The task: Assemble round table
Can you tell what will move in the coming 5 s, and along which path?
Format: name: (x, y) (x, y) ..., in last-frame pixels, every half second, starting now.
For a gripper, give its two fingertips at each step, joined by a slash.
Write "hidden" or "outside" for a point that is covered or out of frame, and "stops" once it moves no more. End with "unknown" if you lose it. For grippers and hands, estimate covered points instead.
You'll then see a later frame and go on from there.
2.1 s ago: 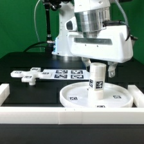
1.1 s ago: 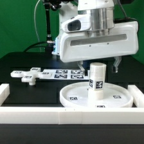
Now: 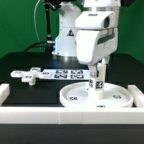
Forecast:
gripper: (96, 77)/(103, 71) (104, 78)/(102, 71) (105, 78)/(97, 71) (102, 78)/(93, 72) (101, 77)/(94, 73) (97, 77)/(98, 73) (93, 76)/(102, 73) (90, 76)/(104, 74) (89, 75)/(104, 75) (90, 74)/(104, 76) (92, 74)/(100, 77)

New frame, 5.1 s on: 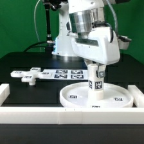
gripper: (93, 74)/(100, 77) (98, 74)/(99, 78) (98, 73)/(100, 79) (96, 73)/(107, 78) (89, 74)/(110, 76) (87, 76)/(111, 74) (87, 77)/(109, 72) (89, 78)/(107, 72) (97, 79)/(105, 72) (97, 80)/(99, 73) (96, 79)/(97, 74)

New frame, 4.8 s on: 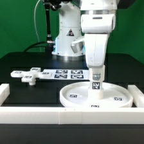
gripper: (96, 79)/(97, 73) (96, 79)/(98, 74) (92, 77)/(102, 74) (89, 77)/(103, 75) (89, 76)/(104, 76) (91, 76)/(103, 77) (89, 75)/(107, 78) (85, 58)/(108, 58) (84, 57)/(106, 57) (73, 54)/(94, 53) (67, 59)/(88, 57)

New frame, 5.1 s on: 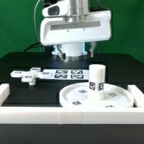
white cross-shaped table base: (32, 75) (32, 75) (32, 75) (32, 75) (32, 75) (32, 75) (32, 75) (32, 75) (33, 74) (35, 73) (41, 69)
gripper: (62, 61)/(83, 58) (54, 62)/(73, 59) (31, 66)/(51, 62) (27, 67)/(46, 64) (23, 69)/(42, 67) (20, 72)/(39, 69) (21, 74)/(39, 71) (21, 76)/(39, 72) (22, 76)/(39, 73) (25, 76)/(37, 73) (35, 68)/(48, 66)

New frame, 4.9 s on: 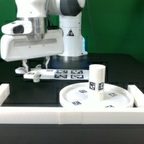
white cross-shaped table base: (36, 72) (61, 54) (77, 54) (94, 50) (96, 52) (97, 54) (97, 57) (97, 61) (96, 62) stops
gripper: (31, 71)/(43, 69) (56, 52)/(70, 51) (68, 52)/(83, 51) (85, 48)/(101, 47) (90, 49)/(105, 48) (90, 53)/(105, 52) (90, 55)/(105, 54) (89, 61)/(104, 59) (88, 62)/(103, 61) (88, 62)/(103, 61) (90, 62)/(107, 62)

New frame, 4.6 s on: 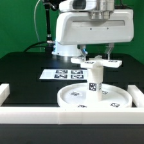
white cross-shaped table base: (96, 63) (97, 63) (98, 64) stops
gripper: (88, 62)/(103, 61) (90, 62)/(107, 62) (91, 62)/(105, 63) (94, 62)/(102, 63) (96, 61)/(99, 64) (97, 61)/(99, 64) (97, 51)/(102, 52) (95, 52)/(113, 52) (91, 53)/(116, 52) (97, 52)/(123, 51) (96, 54)/(114, 51)

